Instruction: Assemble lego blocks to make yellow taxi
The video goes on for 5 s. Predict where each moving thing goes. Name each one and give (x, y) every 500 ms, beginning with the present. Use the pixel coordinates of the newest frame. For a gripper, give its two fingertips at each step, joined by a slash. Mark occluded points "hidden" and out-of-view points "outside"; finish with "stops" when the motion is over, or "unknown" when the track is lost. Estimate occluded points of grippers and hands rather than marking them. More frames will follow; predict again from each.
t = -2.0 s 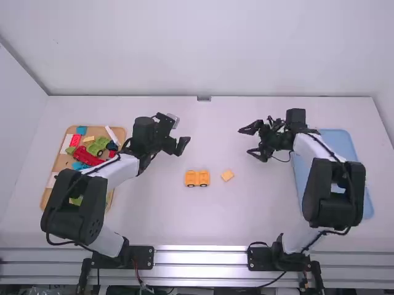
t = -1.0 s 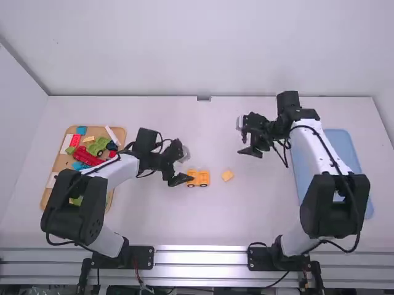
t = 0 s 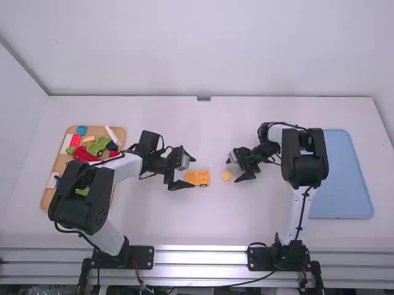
yellow square lego block: (227, 176) (227, 176) (226, 177) (224, 176) (221, 157) (218, 147) (212, 158) (206, 169) (203, 175) stops
robot's left gripper: (196, 161)/(194, 185) (196, 161)/(195, 186) (197, 164)/(196, 189) (194, 164)/(196, 188) (195, 169)/(197, 192) (196, 167)/(198, 190) (196, 167)/(198, 190) (196, 168)/(198, 190) (199, 172)/(199, 190) stops
robot's right gripper: (235, 181)/(227, 163) (231, 183)/(226, 169) (227, 181)/(224, 174) (225, 182)/(222, 176) (222, 163)/(219, 157) (219, 147)/(218, 141) (212, 162)/(211, 155) (205, 174)/(205, 167) (203, 179)/(202, 172) stops

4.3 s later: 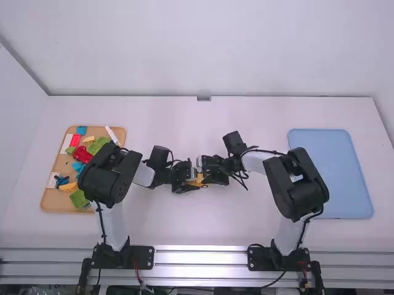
robot's right gripper: (202, 181)/(202, 174) (202, 180)/(202, 173) (203, 181)/(202, 170) (203, 180)/(203, 171) (206, 184)/(205, 172) (205, 174)/(205, 174) (201, 177)/(201, 177) (203, 177)/(203, 177) (211, 178)/(211, 178) (210, 167)/(210, 167) (202, 176)/(202, 176)

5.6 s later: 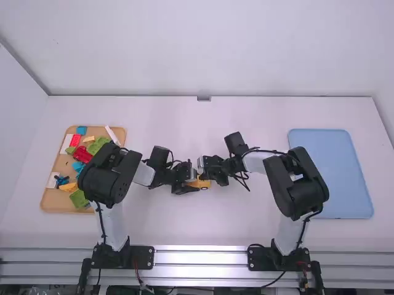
yellow square lego block: (203, 178) (204, 175) (204, 170) stops
robot's left gripper: (199, 176)/(199, 189) (199, 172)/(200, 185) (199, 167)/(200, 181) (199, 163)/(201, 185) (184, 155)/(188, 174) (167, 144)/(175, 163) (148, 139)/(167, 147) (108, 136)/(136, 132) (63, 154)/(89, 136) (62, 150)/(86, 132) (69, 130)/(93, 117)
robot's right gripper: (200, 179)/(200, 179) (206, 158)/(206, 158) (207, 145)/(207, 144) (203, 153)/(205, 139) (204, 156)/(208, 132) (192, 157)/(195, 132) (187, 149)/(189, 123) (176, 146)/(179, 121) (178, 143)/(185, 119) stops

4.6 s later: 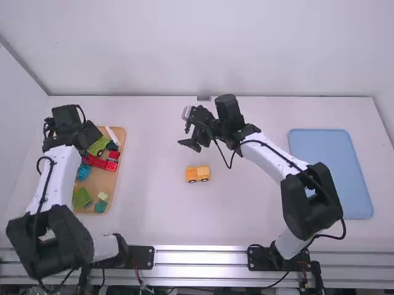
red lego car base: (85, 156) (85, 156) (85, 156) (85, 156) (86, 157) (89, 161) (89, 162) stops
dark red lego brick: (100, 163) (100, 163) (100, 163) (100, 164) (100, 167) (100, 174) stops
robot's left gripper: (66, 149)/(90, 132) (72, 128)/(95, 117) (76, 143)/(93, 127) (86, 144)/(87, 124) (88, 144)/(87, 124) (91, 152)/(90, 133) (90, 154)/(90, 135) (92, 155)/(92, 139) (92, 156)/(92, 142) (92, 154)/(92, 143) (94, 153)/(94, 142)

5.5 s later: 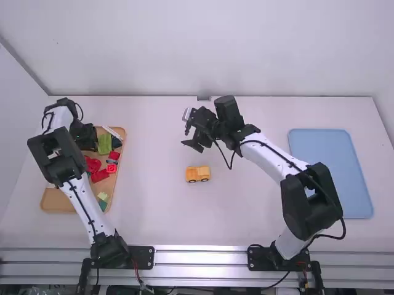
small yellow lego block: (93, 144) hidden hidden hidden hidden hidden (177, 133) (182, 134) (191, 134) (199, 135) (200, 133)
robot's left gripper: (96, 150)/(97, 142) (96, 149)/(96, 144) (89, 157)/(90, 153) (93, 149)/(96, 145) (86, 127)/(89, 124) (144, 121)/(149, 120) (174, 137)/(179, 140) (185, 133)/(189, 136) (195, 134)/(198, 137) (198, 136)/(202, 139) (193, 128)/(207, 142)
robot's right gripper: (182, 141)/(190, 117) (182, 141)/(190, 117) (181, 138)/(189, 113) (182, 135)/(192, 111) (192, 127)/(205, 107) (201, 133)/(205, 113) (201, 140)/(205, 124) (193, 141)/(200, 125) (194, 139)/(202, 125) (193, 136)/(198, 130) (193, 134)/(196, 131)

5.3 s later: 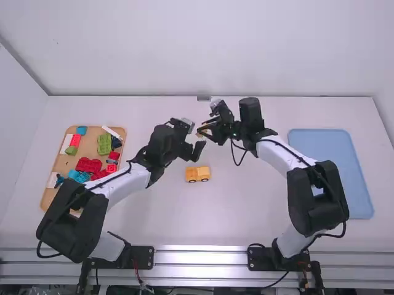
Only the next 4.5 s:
small yellow lego block: (201, 132) (200, 136) (199, 140) (198, 142) (199, 137) (199, 131) (199, 123) (199, 119) stops
robot's left gripper: (184, 131)/(205, 142) (191, 131)/(199, 150) (199, 138)/(200, 161) (199, 143)/(200, 155) (200, 145)/(200, 152) (201, 131)/(201, 138) (201, 125)/(202, 132) (200, 120)/(202, 127) stops
robot's right gripper: (198, 130)/(202, 126) (202, 136)/(203, 131) (196, 144)/(196, 137) (195, 145)/(195, 139) (194, 148)/(194, 133) (201, 137)/(200, 120) (197, 128)/(196, 115) (196, 125)/(195, 114) (198, 126)/(197, 111) (198, 123)/(197, 115)

